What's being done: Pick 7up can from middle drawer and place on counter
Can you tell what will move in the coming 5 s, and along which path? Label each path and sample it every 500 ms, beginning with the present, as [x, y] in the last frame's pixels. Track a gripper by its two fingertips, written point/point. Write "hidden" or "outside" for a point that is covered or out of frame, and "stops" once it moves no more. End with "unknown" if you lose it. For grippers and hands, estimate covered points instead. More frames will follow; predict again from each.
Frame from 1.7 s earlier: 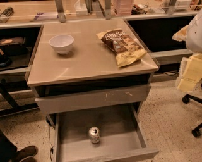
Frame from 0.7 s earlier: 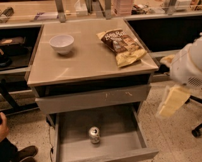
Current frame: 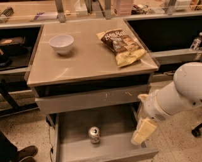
robot gripper with yellow fingers: [134, 143]/[138, 97] [132, 146]/[137, 100] [123, 149]/[127, 107] [113, 151]/[116, 114] [107, 150]/[110, 116] [106, 151]/[109, 118] [101, 148]/[106, 116] [95, 145]/[103, 115] [93, 146]/[102, 117] [92, 146]/[101, 118] [91, 147]/[99, 118]

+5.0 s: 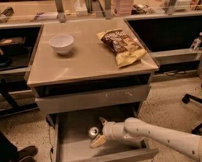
silver 7up can: [94, 135] [94, 135] [94, 135] [94, 135] [94, 135] [94, 135] [93, 135] [91, 134] [89, 128] [86, 122] [84, 115]
robot gripper with yellow fingers: [91, 147]/[99, 118] [90, 148]/[98, 119] [89, 149]/[98, 121] [88, 145]/[95, 123] [87, 141]/[93, 126] [86, 140]/[92, 127] [86, 139]/[91, 128] [84, 137]/[89, 126] [80, 132]/[86, 120] [77, 126]/[84, 113] [74, 120]/[81, 106]

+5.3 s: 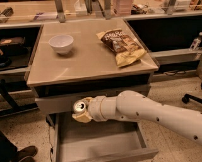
silver 7up can: [82, 111] [79, 105] [80, 98] [81, 90] [83, 77] [84, 62] [83, 51] [79, 49] [76, 52] stops
robot gripper with yellow fingers: [72, 116]/[80, 102] [70, 110]/[77, 95] [70, 103]/[78, 87] [71, 95]/[80, 79] [73, 82]/[82, 65] [74, 67]/[83, 50] [73, 54]/[83, 38] [69, 51]/[79, 37] [68, 52]/[77, 40] stops

